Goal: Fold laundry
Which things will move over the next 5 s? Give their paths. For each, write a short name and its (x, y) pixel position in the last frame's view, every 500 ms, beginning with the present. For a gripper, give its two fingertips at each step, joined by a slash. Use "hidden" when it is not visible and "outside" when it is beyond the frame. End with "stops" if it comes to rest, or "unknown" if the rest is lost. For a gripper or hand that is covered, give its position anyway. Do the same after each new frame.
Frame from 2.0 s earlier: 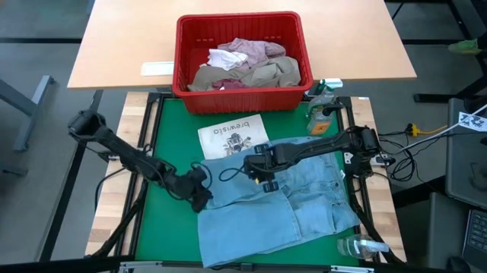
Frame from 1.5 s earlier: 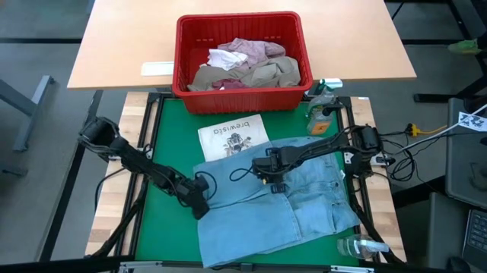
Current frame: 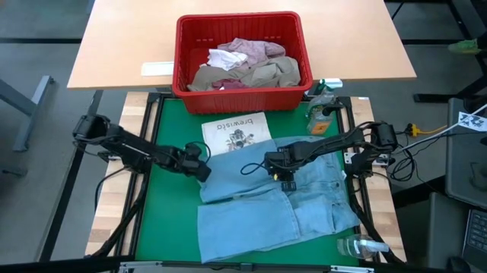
robot's left gripper: (197, 163)/(200, 165) (186, 150)/(189, 151) (195, 171)/(198, 173) (195, 187)/(198, 190) (196, 189)/(199, 191) (187, 170)/(190, 172) (182, 166)/(185, 167) (180, 162)/(183, 164) (182, 167)/(185, 168) (182, 166)/(185, 167) (182, 162)/(189, 165)
robot's right gripper: (282, 178)/(281, 172) (262, 172)/(262, 166) (258, 163)/(258, 157) (262, 158)/(262, 153) (271, 166)/(271, 160) (268, 167)/(268, 161) (268, 167)/(269, 162) (267, 166)/(267, 160) (268, 162)/(267, 156) (272, 153)/(272, 147) (273, 154)/(272, 148)

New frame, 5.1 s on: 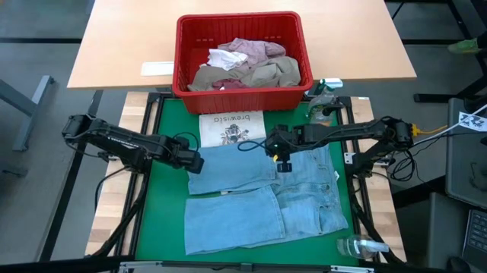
light blue jeans: (264, 194) (264, 194) (262, 194) (261, 193) (243, 190) (245, 190) (250, 190) (251, 192) stops
white printed tote bag: (235, 157) (235, 157) (234, 156) (232, 156) (217, 153) stops
robot's left gripper: (183, 163)/(191, 165) (186, 172)/(195, 173) (188, 176)/(197, 177) (193, 174)/(195, 174) (173, 166)/(173, 166) (187, 157)/(187, 157) (230, 142)/(230, 142) (272, 148)/(272, 148) (298, 155)/(299, 155) (300, 163)/(301, 163) (299, 158)/(303, 160)
robot's right gripper: (273, 154)/(273, 148) (275, 154)/(275, 148) (275, 154)/(275, 148) (275, 154)/(275, 148) (275, 154)/(275, 148) (282, 148)/(282, 141) (299, 135)/(300, 127) (307, 130)/(309, 123) stops

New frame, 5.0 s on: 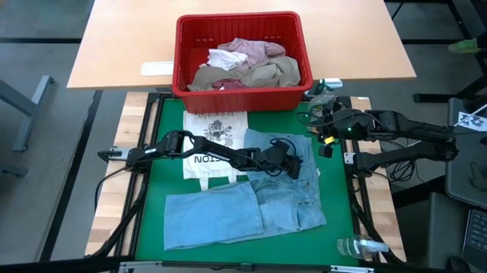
robot's left gripper: (299, 158)/(303, 160) (300, 147)/(303, 153) (272, 161)/(274, 165) (265, 170)/(267, 174) (260, 177)/(261, 181) stops
robot's right gripper: (307, 132)/(309, 125) (307, 143)/(308, 137) (293, 159)/(293, 153) (296, 174)/(296, 169) (306, 182)/(306, 177) (322, 179)/(323, 173) (314, 168)/(316, 163) (307, 176)/(310, 171) (308, 175)/(312, 171) (312, 167)/(316, 165) (310, 169)/(315, 167)

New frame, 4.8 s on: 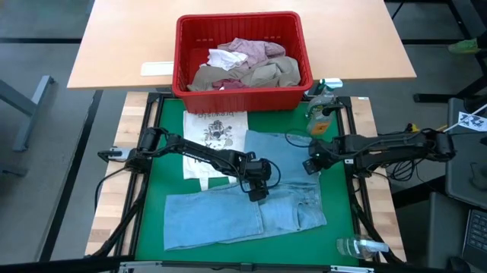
robot's left gripper: (262, 178)/(263, 182) (263, 177)/(264, 181) (263, 174)/(264, 179) (266, 174)/(268, 178) (269, 173)/(270, 177) (266, 170)/(267, 175) (259, 180)/(260, 185) (257, 184)/(257, 189) (257, 173)/(258, 178) (256, 142)/(258, 146) (247, 143)/(249, 146)
robot's right gripper: (311, 168)/(316, 166) (308, 168)/(311, 167) (307, 161)/(307, 160) (301, 141)/(301, 141) (306, 147)/(307, 146) (310, 148)/(315, 144) (299, 166)/(302, 161) (305, 177)/(308, 173) (303, 167)/(305, 161) (298, 147)/(301, 141) (299, 149)/(302, 145)

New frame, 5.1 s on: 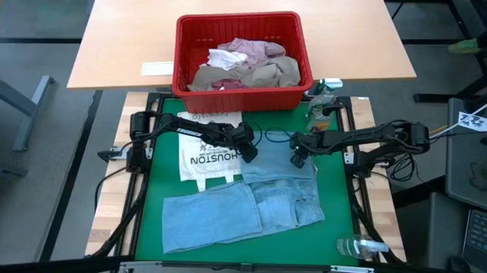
light blue jeans: (250, 193) (249, 193) (249, 193) (249, 193) (249, 193) (249, 193) (249, 193) (249, 193) (256, 192) (266, 190) (275, 186)
robot's left gripper: (247, 143)/(249, 146) (244, 146)/(246, 150) (214, 190)/(218, 193) (182, 215)/(186, 218) (168, 215)/(178, 219) (161, 217)/(171, 220) (161, 218)/(171, 221) (169, 221)/(170, 221) (173, 230)/(174, 230) (211, 217)/(211, 217) (272, 193)/(272, 193)

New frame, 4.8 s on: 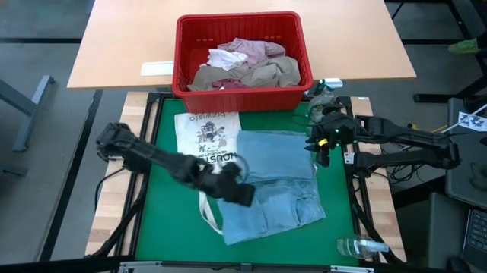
robot's left gripper: (249, 198)/(250, 198) (295, 190)/(295, 190) (312, 189)/(312, 189) (308, 187)/(308, 188) (310, 195)/(310, 196) (309, 192)/(310, 193) (309, 189)/(311, 195) (304, 177)/(305, 184) (265, 181)/(266, 184) (250, 191)/(251, 193) (246, 190)/(246, 190)
robot's right gripper: (305, 149)/(306, 143) (309, 151)/(310, 145) (309, 150)/(310, 144) (309, 150)/(310, 145) (309, 150)/(309, 144) (308, 150)/(309, 144) (308, 150)/(309, 144) (309, 160)/(308, 154) (305, 181)/(303, 175) (310, 186)/(311, 181) (307, 187)/(308, 182)

